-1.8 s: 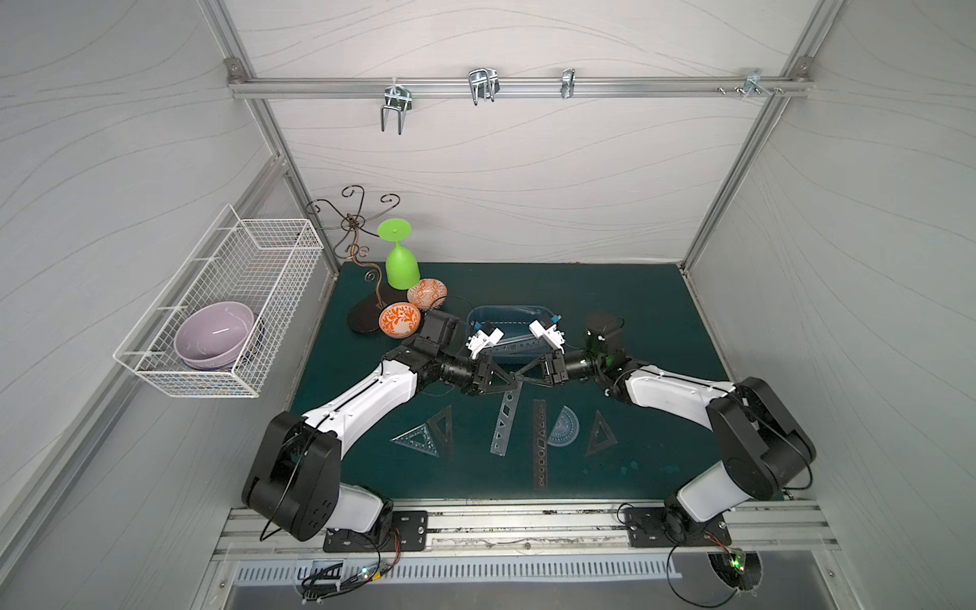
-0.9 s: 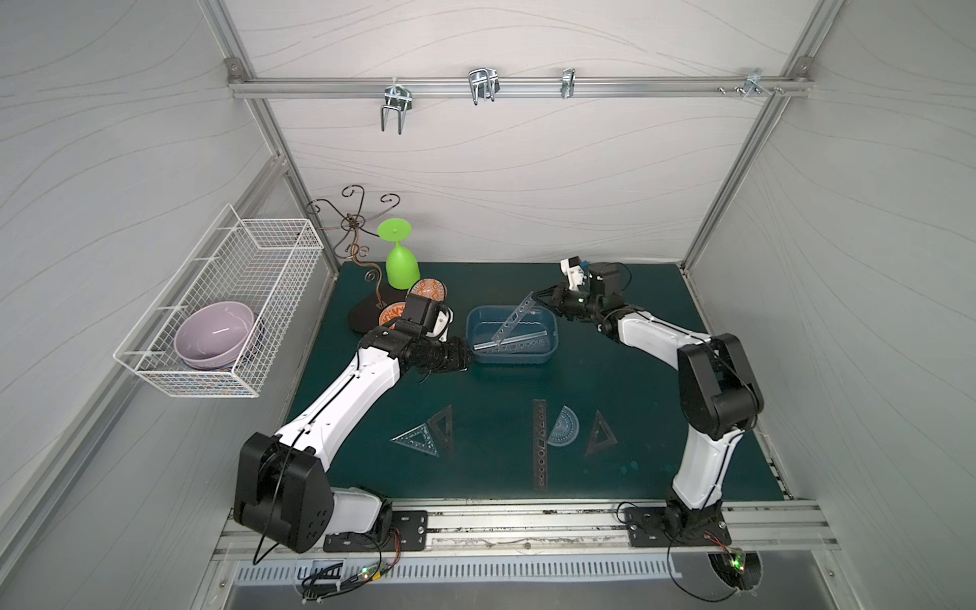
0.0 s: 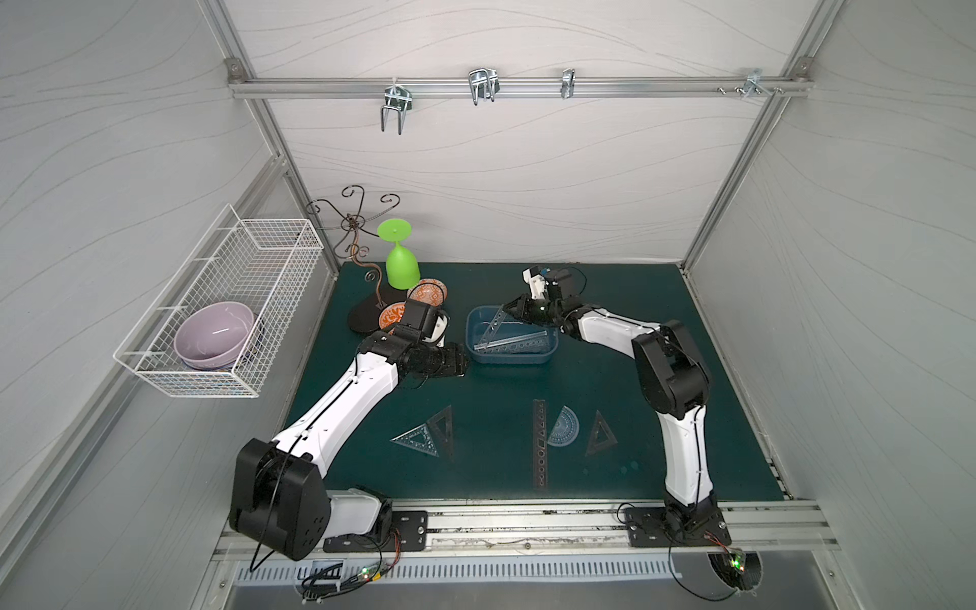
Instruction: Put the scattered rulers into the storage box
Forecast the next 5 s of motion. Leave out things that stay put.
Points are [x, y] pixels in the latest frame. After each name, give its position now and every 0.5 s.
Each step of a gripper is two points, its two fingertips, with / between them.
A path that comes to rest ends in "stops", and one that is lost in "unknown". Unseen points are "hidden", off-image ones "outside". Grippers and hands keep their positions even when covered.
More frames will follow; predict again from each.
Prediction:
dark straight ruler: [540, 442] [540, 442] [540, 442] [540, 442] [536, 441] [528, 437] [515, 431] stops
left gripper: [467, 360]/[464, 371] [469, 363]/[466, 373] [485, 389]/[482, 399] [502, 418]/[498, 427] [499, 421]/[496, 431] [495, 424]/[492, 434] [492, 425]/[489, 435] [494, 422]/[490, 431] [503, 423]/[498, 431] stops
right gripper: [503, 307]/[505, 311] [518, 298]/[522, 308] [533, 369]/[536, 378] [546, 447]/[549, 453] [536, 443]/[539, 448] [527, 432]/[530, 436] [515, 421]/[519, 425] [520, 414]/[524, 420] stops

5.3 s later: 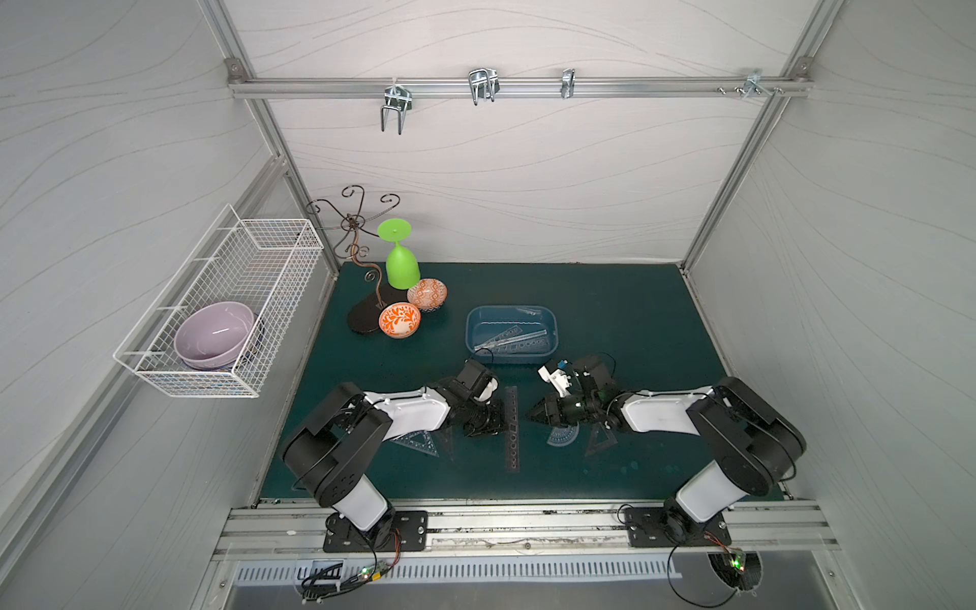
dark straight ruler: [511, 429] [511, 429] [511, 429] [511, 429] [511, 427] [511, 425] [514, 419] [534, 389] [544, 380] [547, 345] [538, 341]
left gripper: [509, 422]/[505, 430] [509, 422]/[505, 430] [508, 422]/[505, 430] [508, 422]/[505, 430] [508, 422]/[505, 430] [508, 422]/[505, 430] [497, 418]/[493, 425] [511, 381]/[506, 389] [523, 375]/[514, 387] [526, 370]/[518, 385] [529, 364]/[522, 378]
right gripper: [526, 413]/[531, 421] [526, 415]/[531, 422] [524, 414]/[528, 421] [515, 415]/[520, 422] [511, 413]/[514, 421] [509, 413]/[512, 419] [512, 409]/[515, 413] [532, 378]/[534, 383] [544, 368]/[546, 372] [548, 337]/[550, 342] [539, 333]/[541, 338]

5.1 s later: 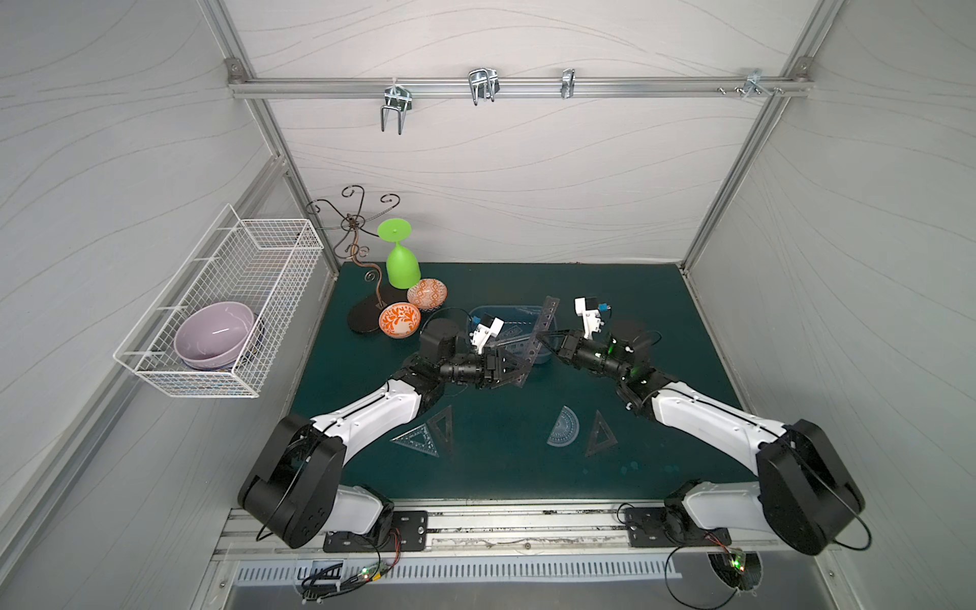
dark straight ruler: [535, 342] [532, 349] [529, 355] [524, 353] [521, 327] [512, 313] [502, 318] [502, 323] [505, 329] stops
left gripper: [529, 363]/[523, 377] [520, 368]/[514, 382] [511, 372]/[505, 387] [512, 371]/[506, 384] [505, 354]/[499, 364] [461, 351]/[458, 361] [458, 355]/[455, 365] [473, 371]/[470, 381] [493, 390]/[489, 399] [512, 409]/[508, 418] [511, 413]/[507, 422]
right gripper: [537, 334]/[538, 339] [544, 321]/[545, 326] [550, 310]/[552, 315] [543, 314]/[545, 319] [547, 297]/[548, 301] [537, 285]/[538, 290] [523, 294]/[524, 299] [535, 333]/[537, 338] [554, 379]/[557, 385] [573, 425]/[576, 432] [562, 423]/[565, 428]

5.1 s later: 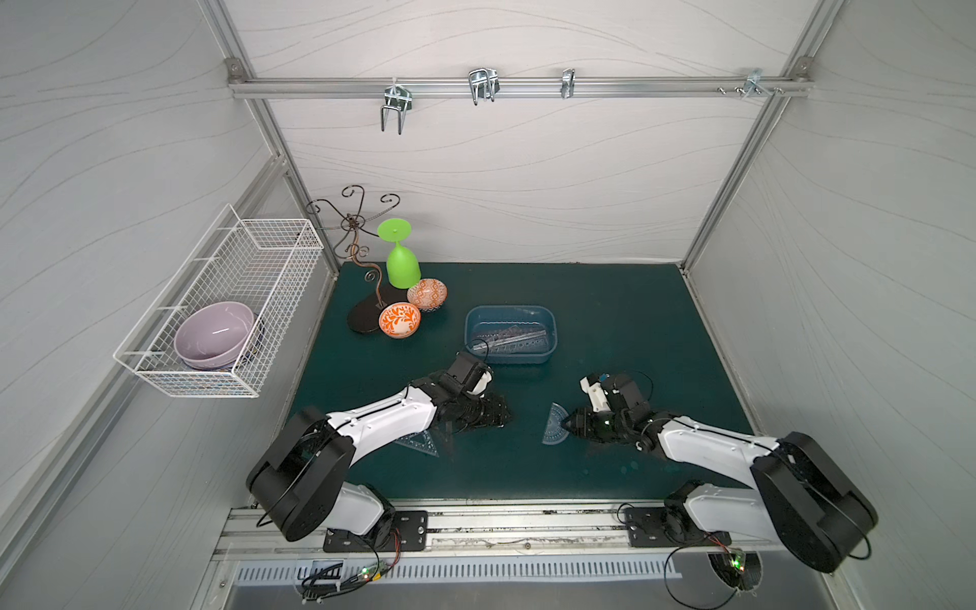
left gripper: [511, 413]/[506, 422] [508, 416]/[504, 425] [508, 418]/[503, 427] [518, 416]/[514, 424] [526, 415]/[522, 422] [539, 415]/[534, 420] [541, 416]/[537, 420] [539, 418]/[534, 423] stops

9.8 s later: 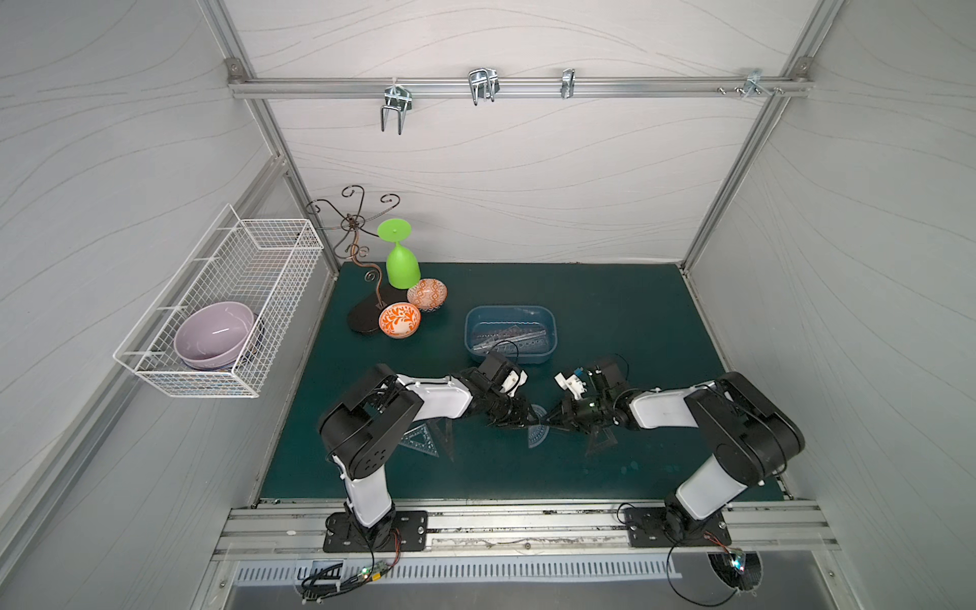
clear protractor: [537, 425] [529, 368] [513, 313] [507, 325] [502, 337] stops
dark triangle ruler: [601, 436] [601, 436] [601, 436] [601, 436] [601, 436] [601, 436] [601, 436] [601, 436] [596, 435] [580, 431] [539, 422]
left gripper: [538, 419]/[534, 425] [486, 374]/[480, 383] [481, 370]/[475, 378] [482, 369]/[476, 377] [483, 368]/[477, 377] [490, 377]/[484, 387] [520, 405]/[515, 415] [519, 408]/[515, 418] [517, 405]/[512, 416] [514, 403]/[510, 414] [509, 400]/[504, 410]
right gripper: [538, 418]/[541, 424] [531, 361]/[534, 366] [514, 309]/[517, 313] [508, 319]/[512, 324] [502, 329]/[506, 335] [534, 335]/[540, 344] [591, 417]/[596, 428] [588, 430]/[594, 439] [583, 431]/[588, 438] [564, 426]/[569, 434] [523, 413]/[528, 421]

